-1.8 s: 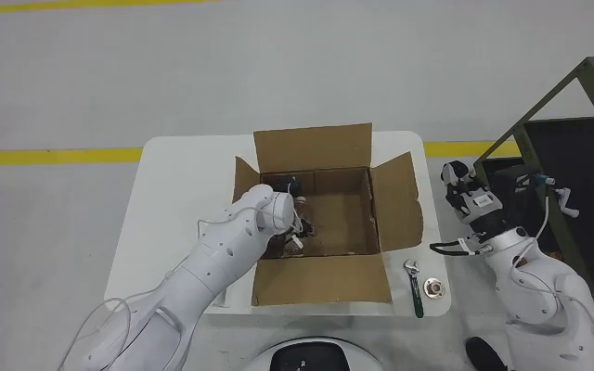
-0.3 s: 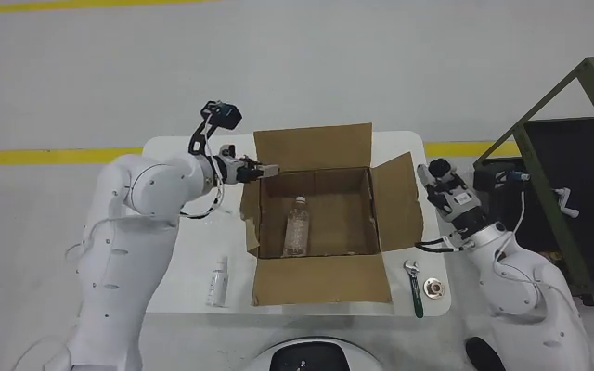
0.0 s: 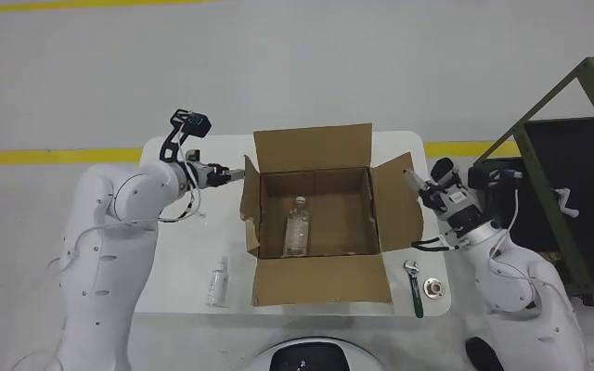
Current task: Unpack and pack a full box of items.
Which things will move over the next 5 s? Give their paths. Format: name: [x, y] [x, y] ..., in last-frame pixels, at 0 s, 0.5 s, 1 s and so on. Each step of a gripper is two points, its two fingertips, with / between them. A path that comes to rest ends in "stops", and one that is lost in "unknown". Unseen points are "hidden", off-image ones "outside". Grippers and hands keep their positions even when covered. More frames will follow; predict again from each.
robot's left gripper: [195, 160]/[246, 175] [181, 192]/[227, 214] [192, 230]/[237, 253] [193, 230]/[238, 253] [173, 250]/[221, 271] [182, 278]/[232, 294] [183, 281]/[233, 296] [192, 287]/[240, 302] [198, 288]/[234, 296] [196, 289]/[235, 296] [204, 290]/[227, 294]
robot's right gripper: [401, 176]/[440, 164] [398, 179]/[442, 165] [392, 180]/[435, 165] [389, 178]/[432, 163] [390, 186]/[433, 170] [386, 186]/[428, 169] [391, 186]/[433, 170] [395, 185]/[438, 170] stops

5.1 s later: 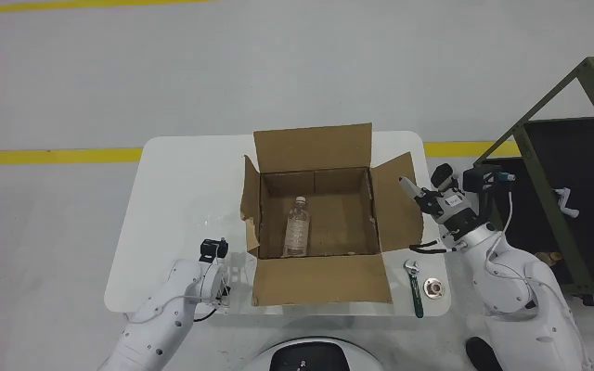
open cardboard box: [318, 213] [318, 213] [318, 213] [316, 213] [312, 213] [307, 212] [300, 213] [291, 213] stops
clear plastic water bottle: [297, 228] [297, 228] [297, 228] [295, 228] [292, 228] [288, 227] [276, 228] [270, 228] stops
small white spray bottle: [220, 283] [220, 283] [213, 272] [207, 261] [203, 252] [200, 243] [206, 223] [215, 198] [245, 196] [268, 205] [275, 209]
robot's left gripper: [204, 289]/[228, 294] [207, 290]/[225, 293] [205, 284]/[221, 287] [192, 266]/[209, 268] [192, 253]/[209, 256] [192, 253]/[209, 255] [181, 229]/[198, 231] [197, 205]/[215, 210] [239, 202]/[256, 209] [265, 216]/[280, 223] [265, 216]/[280, 223]
robot's right gripper: [396, 183]/[439, 170] [397, 183]/[440, 170] [398, 182]/[440, 170] [415, 177]/[435, 190] [403, 189]/[411, 203] [402, 198]/[403, 198] [396, 199]/[396, 199] [375, 193]/[380, 200] [394, 180]/[414, 194] [414, 163]/[434, 177] [418, 163]/[440, 174]

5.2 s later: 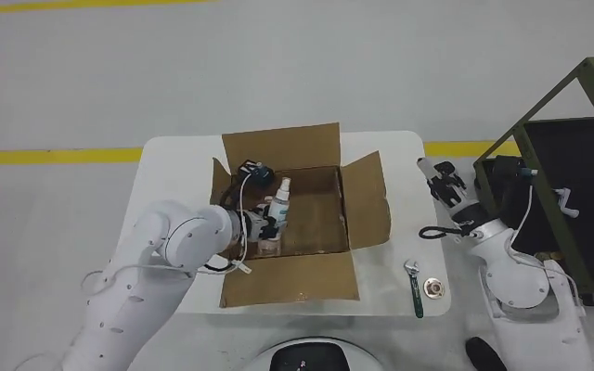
clear plastic water bottle: [268, 228] [268, 228] [268, 228] [268, 228] [268, 228] [269, 228] [273, 228] [281, 227] [297, 224] [285, 226] [286, 226]
small white spray bottle: [278, 210] [281, 213] [281, 215] [274, 213] [265, 215] [262, 220] [260, 221] [258, 224] [261, 225] stops
robot's left gripper: [271, 218]/[285, 225] [276, 221]/[291, 227] [273, 223]/[287, 228] [266, 222]/[280, 226] [255, 225]/[270, 229] [252, 231]/[267, 234] [254, 233]/[269, 235] [239, 226]/[280, 232] [250, 192]/[299, 207] [239, 158]/[290, 183] [204, 157]/[256, 180]
robot's right gripper: [417, 162]/[436, 169] [427, 165]/[428, 165] [426, 164]/[426, 164] [416, 165]/[418, 165] [415, 162]/[421, 164] [415, 162]/[422, 164] [413, 163]/[421, 165] [412, 161]/[422, 163] [412, 157]/[422, 160] [428, 155]/[429, 155] [426, 160]/[426, 160]

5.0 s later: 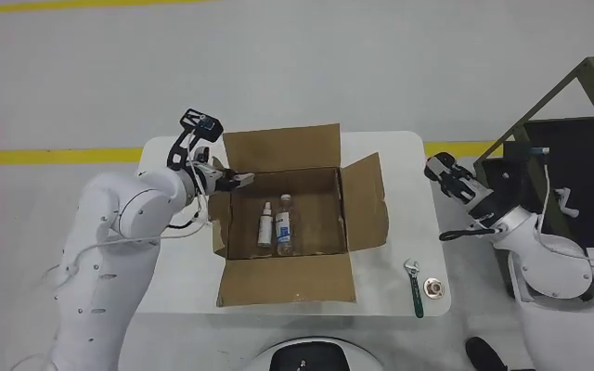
robot's left gripper: [204, 157]/[256, 180] [186, 158]/[240, 175] stops
robot's right gripper: [426, 160]/[426, 160] [422, 203]/[423, 203] [426, 209]/[426, 209] [429, 258]/[429, 257] [436, 275]/[436, 275] [427, 289]/[455, 272] [413, 295]/[460, 269] [398, 300]/[444, 283] [407, 297]/[428, 289] stops

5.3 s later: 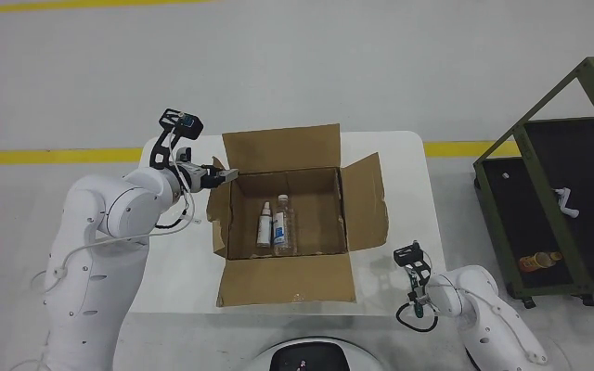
green-handled adjustable wrench: [415, 288] [415, 288] [415, 288] [415, 288] [415, 288] [415, 288] [415, 288] [415, 288] [416, 282] [419, 263] [418, 223]
robot's right gripper: [409, 298]/[426, 292] [408, 299]/[425, 294] [407, 290]/[428, 284] [407, 291]/[430, 284] [405, 294]/[430, 286] [406, 295]/[428, 288] [408, 296]/[425, 291] [409, 297]/[425, 292] [414, 294]/[417, 293] [414, 271]/[417, 270] [422, 218]/[424, 218]

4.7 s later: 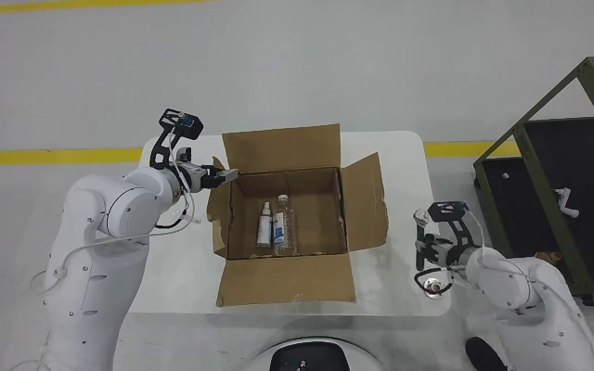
green-handled adjustable wrench: [420, 239] [416, 211] [391, 202] [352, 207] [326, 212] [316, 216] [306, 219] [304, 221] [303, 223] stops
robot's left gripper: [186, 158]/[240, 175] [186, 158]/[240, 175] [170, 149]/[227, 165] [132, 149]/[195, 156] [132, 149]/[195, 156] [133, 150]/[195, 157] [118, 148]/[182, 153] stops
robot's right gripper: [417, 245]/[420, 245] [420, 208]/[422, 208] [389, 210]/[390, 210] [347, 216]/[349, 215] [325, 217]/[327, 217] [318, 220]/[320, 219] [302, 221]/[304, 220] [305, 222]/[308, 221] [305, 226]/[308, 225] stops

